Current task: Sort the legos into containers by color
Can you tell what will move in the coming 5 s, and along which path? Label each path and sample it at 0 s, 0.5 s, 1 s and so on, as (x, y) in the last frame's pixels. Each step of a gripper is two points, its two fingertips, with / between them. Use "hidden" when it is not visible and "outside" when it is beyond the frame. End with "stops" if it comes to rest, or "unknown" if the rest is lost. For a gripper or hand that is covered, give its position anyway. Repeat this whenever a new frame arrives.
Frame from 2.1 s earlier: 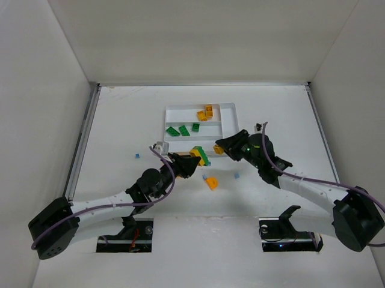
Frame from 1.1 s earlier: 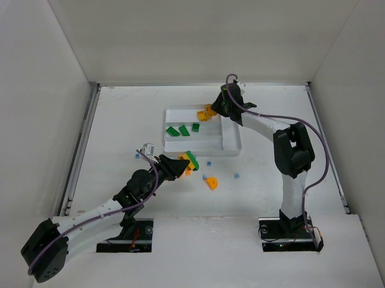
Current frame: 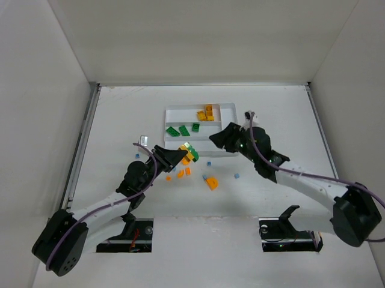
long yellow brick: (186, 153) (188, 148) (188, 147) (187, 147) (184, 149) (181, 149) (184, 155) (189, 157) (197, 157) (198, 156) (197, 154)
square green brick: (194, 156) (195, 149) (195, 147) (195, 146) (199, 144) (204, 130) (206, 128) (203, 131) stops
square green brick: (189, 148) (189, 141) (189, 140) (189, 139) (185, 143) (182, 142) (186, 148) (190, 150) (198, 151) (200, 149) (199, 147)
robot's left gripper: (184, 152)/(186, 150) (186, 147)/(187, 145) (188, 147)/(188, 145) (186, 146)/(187, 143) (182, 149)/(183, 147) (179, 149)/(180, 147) (182, 154)/(184, 152) (186, 156)/(188, 153) (195, 157)/(197, 155) (197, 155)/(198, 153) (196, 153)/(197, 151)
robot's right gripper: (211, 136)/(219, 138) (197, 149)/(201, 153) (194, 148)/(195, 151) (195, 148)/(195, 150) (198, 147)/(200, 149) (202, 133)/(207, 135) (204, 130)/(211, 131) (208, 130)/(220, 132) (200, 142)/(208, 146) (194, 145)/(197, 149) (196, 146)/(197, 149)

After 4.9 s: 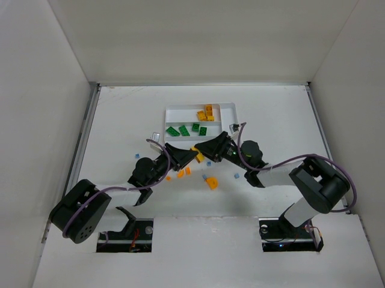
long yellow brick: (197, 154) (197, 152) (193, 150) (190, 148) (187, 143) (186, 135) (185, 132) (183, 132) (183, 131) (184, 125) (186, 114)
square green brick: (199, 147) (199, 145) (213, 134) (209, 130) (213, 138) hidden hidden hidden hidden (210, 128) (209, 129)
robot's left gripper: (196, 153)/(197, 151) (195, 152)/(197, 150) (192, 149)/(193, 147) (188, 148)/(190, 146) (185, 145)/(186, 142) (185, 130)/(187, 127) (186, 134)/(189, 131) (180, 133)/(183, 130) (179, 133)/(182, 130) (181, 125)/(185, 122) (183, 115)/(187, 111)
robot's right gripper: (195, 146)/(197, 150) (197, 145)/(198, 147) (211, 134)/(212, 136) (207, 128)/(212, 130) (209, 129)/(219, 131) (213, 132)/(222, 134) (207, 145)/(219, 145) (211, 145)/(216, 144) (212, 125)/(218, 126) (221, 127)/(226, 128) (232, 140)/(236, 142)

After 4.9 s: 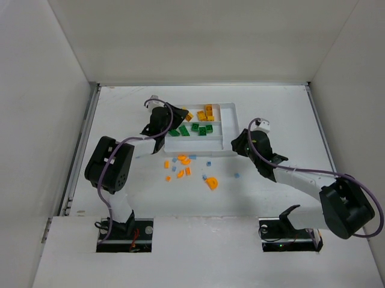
flat rectangular orange piece: (188, 172) (188, 172) (188, 172) (188, 172) (188, 172) hidden hidden hidden (226, 139) hidden hidden
robot's left gripper: (183, 116)/(187, 112) (184, 116)/(187, 111) (184, 116)/(187, 109) (180, 113)/(184, 107) (172, 143)/(176, 141) (162, 167)/(168, 165) (163, 174)/(170, 173) (163, 176)/(171, 175) (163, 177)/(171, 176) (166, 177)/(173, 176) (166, 176)/(173, 176)
robot's right gripper: (232, 141)/(236, 143) (230, 136)/(235, 138) (230, 136)/(235, 138) (229, 138)/(231, 139) (198, 153)/(203, 151) (189, 173)/(195, 169) (185, 175)/(191, 172) (190, 170)/(192, 169) (210, 147)/(213, 146) (227, 141)/(235, 142) (226, 141)/(234, 142)

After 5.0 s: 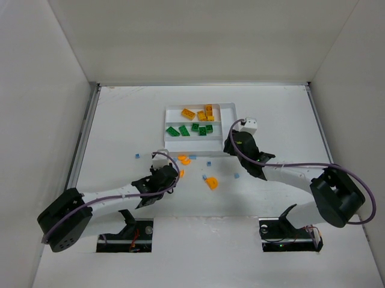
flat rectangular orange piece: hidden hidden hidden (167, 164) hidden hidden hidden hidden hidden hidden (187, 150)
robot's left gripper: (167, 176)/(173, 176) (178, 161)/(182, 161) (223, 133)/(226, 134) (230, 123)/(237, 123) (204, 142)/(210, 142) (165, 161)/(172, 160) (164, 164)/(171, 163) (164, 163)/(168, 162) (167, 155)/(170, 154) (177, 154)/(181, 154) (184, 151)/(188, 151)
robot's right gripper: (226, 141)/(234, 142) (234, 139)/(238, 140) (254, 138)/(255, 138) (253, 137)/(254, 137) (240, 140)/(241, 141) (196, 158)/(198, 157) (190, 164)/(193, 162) (191, 167)/(199, 164) (204, 178)/(218, 173) (207, 186)/(219, 182) (208, 183)/(215, 181)

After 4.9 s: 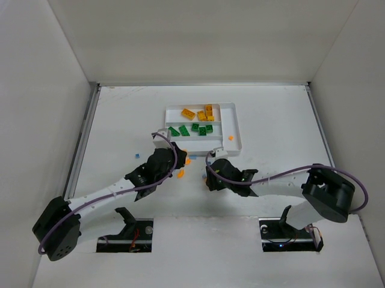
flat rectangular orange piece: (184, 151) (202, 141) hidden (234, 136) (234, 136) hidden (235, 135) stops
large orange arch piece: (212, 183) (218, 176) (241, 162) (239, 153) (234, 141) hidden (230, 143) stops
robot's left gripper: (182, 152)/(186, 152) (200, 142)/(203, 142) (227, 127)/(230, 127) (222, 129)/(229, 128) (185, 155)/(191, 155) (176, 170)/(184, 171) (173, 175)/(182, 176) (176, 173)/(183, 174) (179, 173)/(183, 174) (181, 168)/(185, 168) (179, 163)/(182, 163)
robot's right gripper: (208, 183)/(215, 180) (215, 175)/(222, 174) (238, 160)/(245, 162) (239, 161)/(246, 163) (232, 139)/(239, 141) (225, 136)/(233, 138) (209, 178)/(217, 176) (206, 188)/(215, 185) (203, 186)/(212, 183) (202, 180)/(209, 178) (206, 179)/(209, 178)

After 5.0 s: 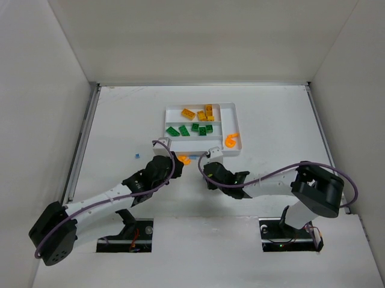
curved orange piece: hidden (206, 144) (229, 133) hidden (226, 129) hidden (226, 129) stops
curved orange piece: (186, 161) hidden hidden (186, 161) hidden hidden hidden hidden hidden (197, 186) (198, 189)
curved orange piece: (182, 157) hidden hidden hidden hidden hidden hidden hidden hidden hidden (194, 188)
robot's left gripper: (179, 163)/(183, 163) (205, 147)/(208, 148) (228, 135)/(232, 135) (225, 129)/(233, 129) (192, 152)/(199, 152) (181, 162)/(189, 161) (181, 162)/(192, 160) (184, 160)/(195, 159) (185, 160)/(194, 159) (192, 162)/(197, 162) (188, 175)/(198, 176)
robot's right gripper: (207, 179)/(210, 178) (215, 180)/(218, 180) (232, 168)/(235, 168) (238, 164)/(241, 165) (233, 137)/(236, 138) (222, 131)/(232, 132) (214, 148)/(225, 149) (218, 148)/(229, 148) (224, 145)/(234, 146) (231, 146)/(242, 148) (233, 146)/(243, 148)

